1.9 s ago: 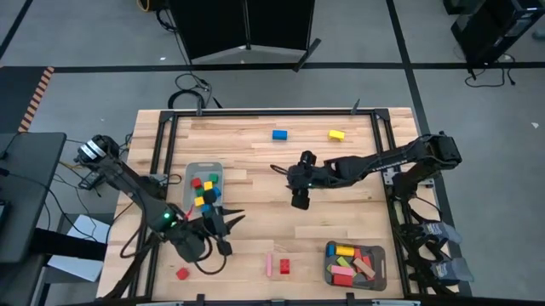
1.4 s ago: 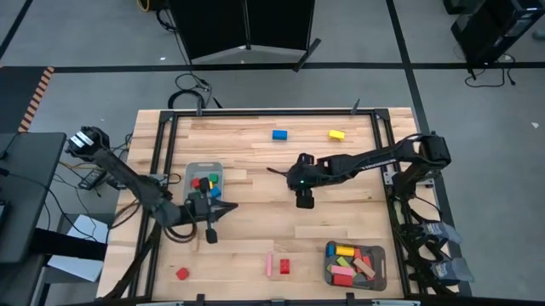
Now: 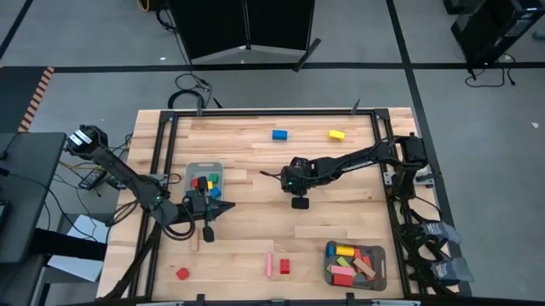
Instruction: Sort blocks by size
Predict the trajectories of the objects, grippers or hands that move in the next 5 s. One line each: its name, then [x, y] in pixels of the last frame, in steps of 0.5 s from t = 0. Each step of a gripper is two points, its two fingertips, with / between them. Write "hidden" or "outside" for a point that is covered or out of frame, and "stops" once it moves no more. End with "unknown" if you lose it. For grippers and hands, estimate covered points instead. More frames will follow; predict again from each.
long red block: hidden [301, 219] [313, 233] [329, 251] [338, 262] stops
robot's left gripper: [235, 204]/[235, 205] [235, 204]/[235, 205] [235, 204]/[235, 205] [235, 204]/[235, 205] [237, 196]/[237, 197] [232, 201]/[234, 208] [202, 238]/[206, 243] [188, 241]/[196, 247] [187, 241]/[200, 249] stops
robot's right gripper: [292, 188]/[292, 185] [291, 213]/[290, 210] [339, 252]/[339, 249] [348, 263]/[352, 253] [304, 212]/[307, 197] [287, 184]/[290, 169] stops

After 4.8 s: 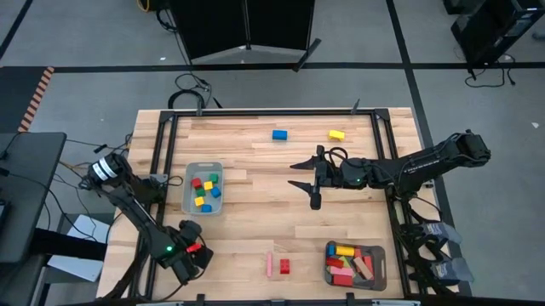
natural wooden plank: hidden hidden hidden [266, 228] [312, 233] hidden hidden [337, 258] stops
robot's left gripper: [189, 242]/[203, 251] [193, 247]/[199, 251] [204, 257]/[207, 262] [266, 223]/[267, 229] [316, 237]/[315, 243] [338, 255]/[337, 261] [337, 251]/[335, 264] [336, 240]/[334, 253] [291, 207]/[291, 219] [240, 181]/[241, 192] [232, 176]/[234, 186]
robot's right gripper: [288, 181]/[290, 167] [288, 182]/[290, 168] [292, 185]/[293, 170] [319, 214]/[313, 196] [339, 230]/[331, 211] [338, 229]/[330, 211] [337, 229]/[329, 210] [332, 225]/[325, 206] [309, 180]/[314, 165] [289, 166]/[295, 155] [276, 155]/[280, 144]

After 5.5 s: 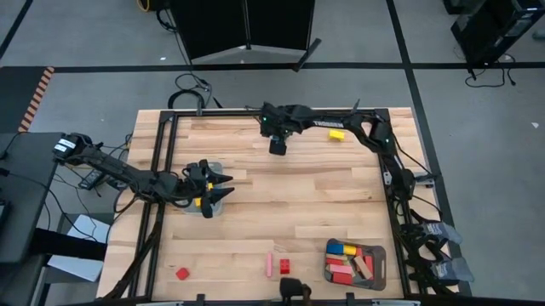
blue block: hidden [279, 135] hidden hidden hidden hidden hidden [337, 276] stops
robot's left gripper: [233, 178]/[234, 188] [233, 178]/[234, 188] [233, 178]/[234, 188] [233, 178]/[234, 188] [233, 179]/[235, 189] [234, 183]/[235, 193] [233, 185]/[235, 195] [228, 209]/[228, 221] [201, 245]/[197, 264] [186, 264]/[180, 287] [187, 263]/[181, 283]
robot's right gripper: [274, 142]/[277, 127] [280, 142]/[282, 129] [281, 145]/[282, 135] [282, 141]/[282, 135] [295, 178]/[295, 170] [343, 243]/[345, 234] [349, 267]/[351, 254] [312, 257]/[311, 240] [280, 232]/[276, 214] [279, 228]/[275, 210] [279, 228]/[275, 210]

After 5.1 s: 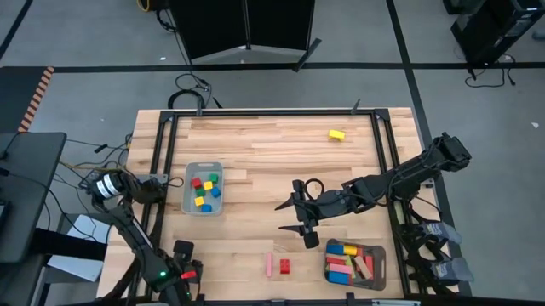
red cube: hidden hidden [208, 208] [208, 191] [211, 178] [215, 175] stops
robot's left gripper: [186, 264]/[181, 282] [185, 269]/[182, 277] [205, 235]/[206, 244] [202, 179]/[208, 185] [209, 173]/[219, 184] [237, 182]/[242, 197] [241, 202]/[245, 216] [239, 208]/[242, 223] stops
robot's right gripper: [279, 228]/[275, 210] [279, 227]/[275, 210] [279, 227]/[276, 210] [278, 223]/[276, 206] [279, 227]/[278, 210] [281, 261]/[278, 244] [283, 275]/[283, 254] [277, 266]/[290, 253] [279, 268]/[294, 257] [280, 269]/[293, 261] [285, 265]/[291, 260]

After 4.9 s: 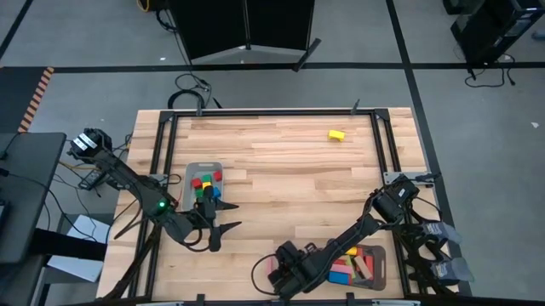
pink plank: [269, 265] hidden hidden [269, 265] [269, 265] [269, 265] hidden hidden hidden hidden [339, 260]
robot's left gripper: [239, 207]/[242, 222] [232, 203]/[233, 220] [207, 190]/[209, 208] [205, 187]/[208, 204] [220, 208]/[218, 225] [251, 248]/[241, 259] [272, 258]/[260, 266] [279, 260]/[269, 266] [295, 246]/[292, 248] [333, 251]/[331, 254] [345, 254]/[339, 264]
robot's right gripper: [285, 267]/[292, 261] [246, 238]/[251, 230] [202, 189]/[206, 179] [198, 192]/[204, 174] [251, 185]/[260, 170] [295, 184]/[304, 168] [303, 188]/[312, 170] [308, 189]/[316, 170] [324, 180]/[332, 162] [331, 176]/[340, 157] [332, 173]/[342, 154]

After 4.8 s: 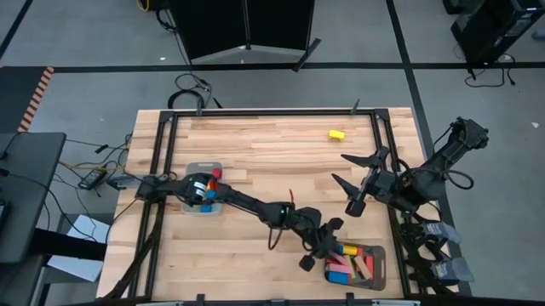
robot's left gripper: [344, 259]/[342, 263] [342, 239]/[334, 252] [290, 189]/[288, 199] [238, 158]/[240, 166] [232, 158]/[234, 166] stops
robot's right gripper: [332, 174]/[341, 156] [327, 160]/[338, 145] [322, 139]/[333, 130] [328, 146]/[336, 134] [333, 141]/[339, 129] [335, 142]/[340, 131] [341, 143]/[344, 130] [337, 140]/[339, 129] [336, 140]/[337, 131] [336, 140]/[337, 134] [334, 141]/[334, 135]

